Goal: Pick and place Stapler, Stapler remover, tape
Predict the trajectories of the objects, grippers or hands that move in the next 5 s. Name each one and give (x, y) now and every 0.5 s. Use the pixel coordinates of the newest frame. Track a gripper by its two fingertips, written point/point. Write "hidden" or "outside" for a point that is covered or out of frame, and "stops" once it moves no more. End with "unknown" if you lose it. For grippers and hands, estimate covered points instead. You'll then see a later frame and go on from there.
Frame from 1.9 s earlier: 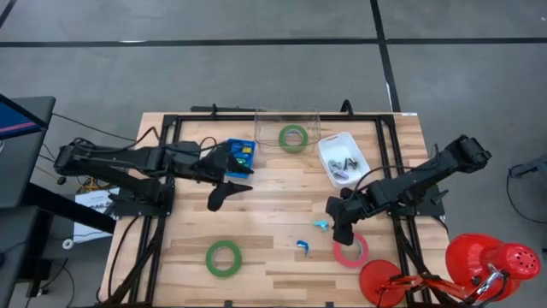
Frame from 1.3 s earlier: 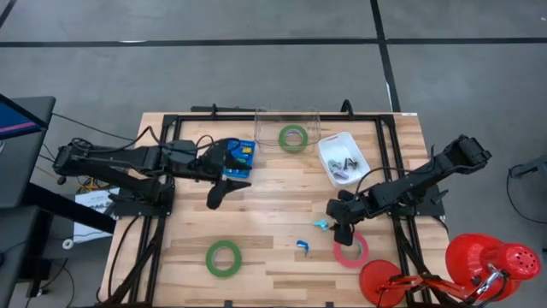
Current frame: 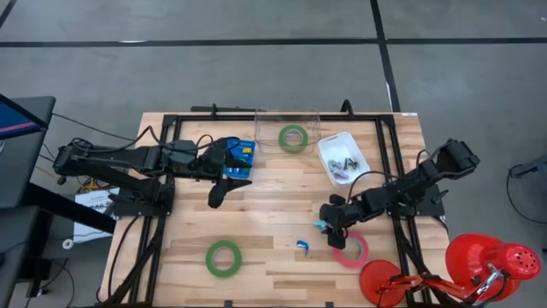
light blue mini stapler: (321, 225) (321, 225) (321, 225) (321, 227) (321, 228) (321, 228) (320, 226) (317, 222) (320, 193) (333, 164) (335, 158)
robot's right gripper: (321, 233)/(322, 223) (324, 230)/(325, 220) (323, 222)/(326, 213) (322, 225)/(327, 218) (323, 224)/(325, 222) (324, 224)/(324, 224) (319, 224)/(319, 224) (316, 218)/(316, 218) (320, 190)/(320, 190) (333, 161)/(333, 161) (343, 144)/(343, 144)

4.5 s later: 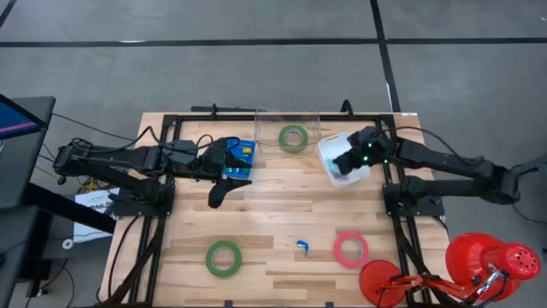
robot's right gripper: (333, 161)/(333, 161) (343, 144)/(343, 144) (336, 149)/(341, 147) (330, 169)/(332, 164) (325, 210)/(324, 205) (318, 243)/(315, 236) (321, 256)/(314, 243) (314, 255)/(307, 241) (305, 256)/(297, 243) stops

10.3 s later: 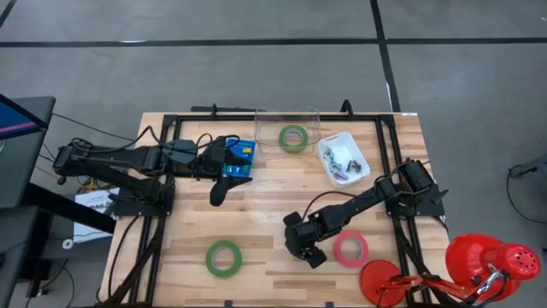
blue staple remover: hidden hidden hidden hidden hidden hidden hidden (244, 129) (239, 138) (236, 144) (236, 145)
robot's left gripper: (251, 165)/(252, 179) (251, 165)/(252, 179) (251, 165)/(252, 179) (251, 165)/(252, 179) (236, 152)/(238, 166) (227, 147)/(229, 161) (223, 145)/(225, 159) stops
robot's right gripper: (299, 255)/(290, 241) (297, 253)/(292, 244) (296, 251)/(293, 246) (285, 247)/(282, 242) (279, 223)/(277, 218) (267, 189)/(266, 183) (250, 152)/(251, 146) (240, 129)/(242, 123) (233, 137)/(235, 131) (232, 142)/(234, 137) (232, 142)/(234, 137)

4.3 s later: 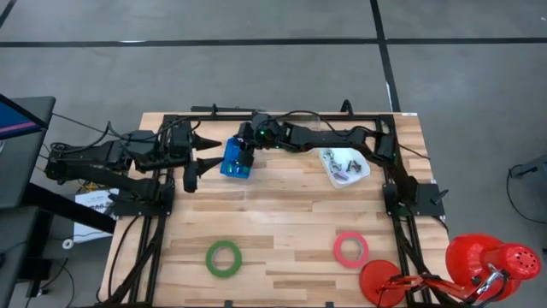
robot's right gripper: (232, 142)/(234, 137) (232, 142)/(234, 137) (231, 145)/(234, 136) (233, 142)/(237, 130) (246, 149)/(249, 136) (249, 183)/(249, 181) (258, 202)/(258, 202) (283, 204)/(283, 204) (304, 201)/(304, 201) (313, 205)/(313, 205) (317, 204)/(317, 204)

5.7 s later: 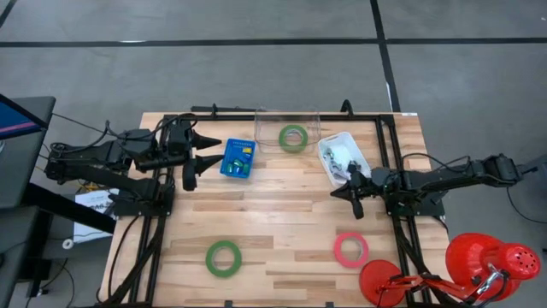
robot's left gripper: (222, 143)/(224, 156) (222, 142)/(224, 156) (222, 142)/(224, 155) (222, 142)/(224, 155) (222, 142)/(224, 155) (222, 141)/(224, 154) (222, 140)/(223, 154) (222, 140)/(224, 154) (230, 151)/(233, 165) (240, 159)/(242, 172) (247, 168)/(249, 181)
robot's right gripper: (330, 194)/(330, 194) (334, 194)/(334, 194) (337, 191)/(337, 191) stops

